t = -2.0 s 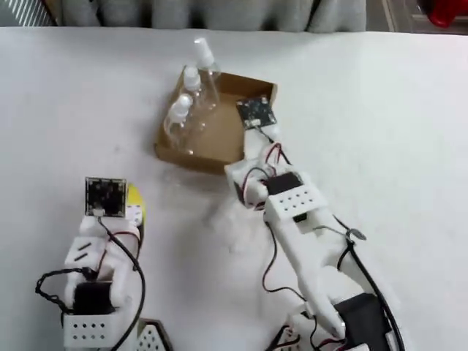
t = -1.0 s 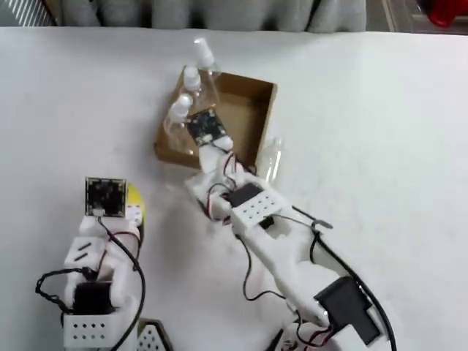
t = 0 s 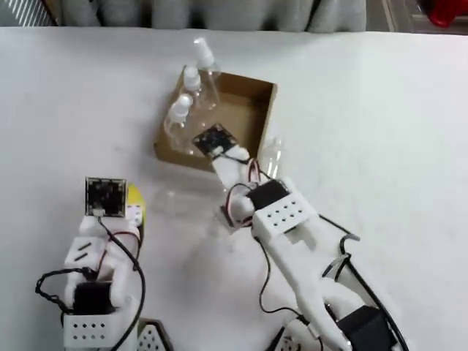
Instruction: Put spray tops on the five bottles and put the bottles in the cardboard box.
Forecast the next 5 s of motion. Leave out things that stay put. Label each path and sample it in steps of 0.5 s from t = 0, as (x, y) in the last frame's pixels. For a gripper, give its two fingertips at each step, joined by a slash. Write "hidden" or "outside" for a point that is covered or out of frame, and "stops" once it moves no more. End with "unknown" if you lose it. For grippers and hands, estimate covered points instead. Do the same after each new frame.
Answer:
clear plastic bottle: (196, 204) (196, 204) (196, 204) (196, 199) (197, 194) stops
white spray top: (218, 232) (218, 232) (218, 232) (218, 234) (218, 236) (219, 240) hidden hidden hidden hidden (154, 213)
left gripper: (124, 184)/(130, 183) (124, 184)/(130, 183) (124, 184)/(130, 183) (124, 184)/(130, 183) (124, 184)/(130, 183) (124, 184)/(130, 183) (91, 183)/(99, 181) (78, 186)/(87, 183) stops
right gripper: (230, 219)/(245, 208) (226, 222)/(241, 213) (222, 225)/(238, 218) (222, 227)/(238, 218) (222, 228)/(238, 218) (227, 238)/(231, 222) (224, 243)/(227, 229) (223, 241)/(224, 230) (193, 226)/(199, 217) (164, 211)/(173, 204) (147, 205)/(160, 198)

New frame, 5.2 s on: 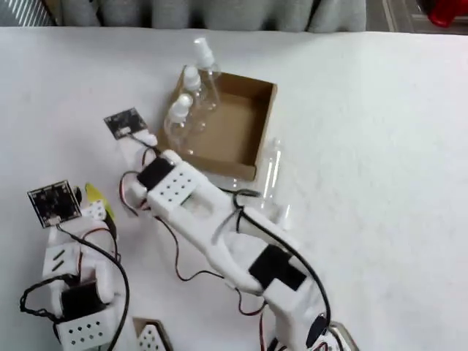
clear plastic bottle: (197, 192) (197, 192) (197, 192) (197, 192) (198, 192) (198, 192) (199, 192) (203, 193) (212, 195) stops
white spray top: (272, 211) hidden hidden hidden (272, 216) hidden hidden hidden (178, 208) stops
right gripper: (144, 205)/(159, 198) (223, 160)/(238, 156) (242, 182)/(258, 178) (261, 203)/(277, 200) (259, 214)/(273, 211) (223, 211)/(237, 205) (187, 208)/(200, 200) (182, 191)/(195, 183) (223, 156)/(238, 150) (290, 151)/(307, 150) (274, 168)/(291, 166)

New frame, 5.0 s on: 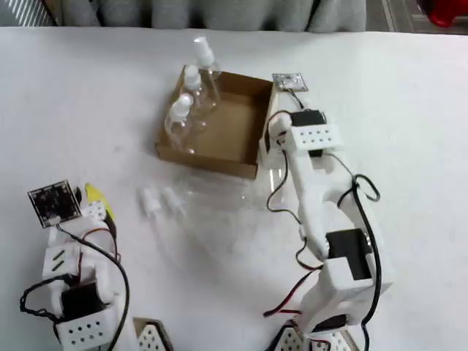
clear plastic bottle: (274, 175) (276, 177) (303, 179) (332, 189) (353, 202) (352, 201) (351, 200) (351, 200) (350, 200) (337, 198) (338, 199)
right gripper: (274, 168)/(291, 166) (265, 178)/(287, 174) (294, 179)/(315, 178) (324, 187)/(345, 188) (346, 195)/(367, 198) (346, 186)/(368, 191) (343, 182)/(367, 188) (341, 180)/(368, 186) (335, 188)/(363, 193) (327, 196)/(355, 200) (327, 195)/(356, 198)

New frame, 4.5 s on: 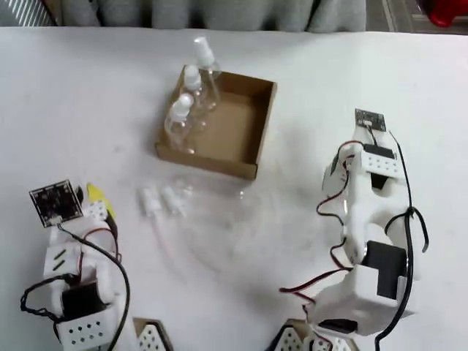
left gripper: (79, 186)/(88, 183) (79, 186)/(88, 183) (79, 186)/(88, 183) (79, 186)/(88, 183) (79, 186)/(88, 183) (79, 186)/(88, 183) (79, 186)/(88, 183) (79, 186)/(89, 183) (80, 186)/(90, 182) (94, 184)/(104, 181) (102, 182)/(112, 181)
right gripper: (327, 196)/(355, 200) (327, 195)/(356, 198) (327, 194)/(357, 197) (327, 191)/(356, 195) (325, 190)/(355, 194) (325, 191)/(354, 195) (323, 191)/(353, 194) (321, 189)/(350, 191) (318, 186)/(347, 187) stops

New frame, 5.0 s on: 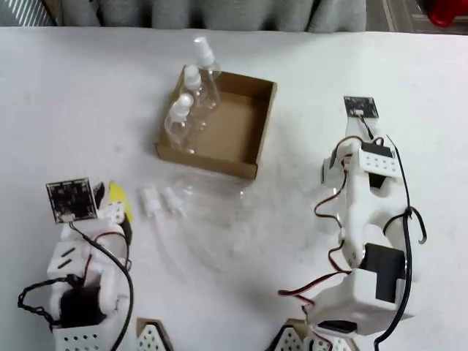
clear plastic bottle: (332, 200) (332, 200) (332, 200) (332, 200) (332, 200) (332, 200) (339, 196) (348, 191) (365, 167) (315, 131) (258, 139)
white spray top: (154, 214) (154, 214) (154, 214) (154, 214) (154, 214) (154, 214) (149, 200) (142, 184) (128, 156) (108, 128) (96, 73)
left gripper: (102, 182)/(112, 181) (114, 185)/(126, 183) (125, 187)/(140, 186) (137, 193)/(153, 189) (140, 199)/(165, 196) (143, 204)/(170, 201) (139, 192)/(160, 189) (134, 176)/(148, 174) (117, 155)/(129, 152) (97, 123)/(118, 118) (80, 66)/(113, 56)
right gripper: (318, 186)/(347, 187) (318, 186)/(347, 187) (318, 186)/(347, 187) (318, 186)/(347, 187) (318, 186)/(347, 187) (318, 186)/(347, 187) (324, 182)/(354, 183) (332, 176)/(363, 178) (348, 149)/(383, 151) (292, 116)/(332, 110) (234, 129)/(273, 115)

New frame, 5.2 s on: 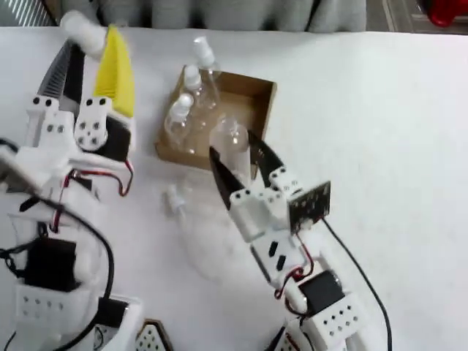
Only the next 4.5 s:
clear plastic bottle: (233, 154) (222, 170) (222, 171) (222, 171) (222, 171) (222, 172) (222, 173) (221, 172) (235, 159) (241, 119)
white spray top: (94, 44) (159, 31) (176, 45) (193, 56) (207, 94) (215, 126) (216, 140) (222, 137) (243, 123) (249, 73)
left gripper: (73, 37)/(113, 24) (135, 11)/(175, 6) (159, 26)/(196, 25) (178, 40)/(211, 42) (193, 81)/(225, 84) (203, 114)/(234, 119) (205, 127)/(237, 133) (184, 132)/(256, 166) (151, 129)/(159, 129) (207, 183)/(210, 186)
right gripper: (211, 146)/(248, 129) (201, 165)/(237, 146) (201, 165)/(237, 146) (201, 165)/(237, 146) (201, 166)/(236, 146) (201, 167)/(236, 147) (200, 168)/(236, 148) (200, 167)/(236, 148) (216, 151)/(256, 135) (219, 109)/(265, 99)

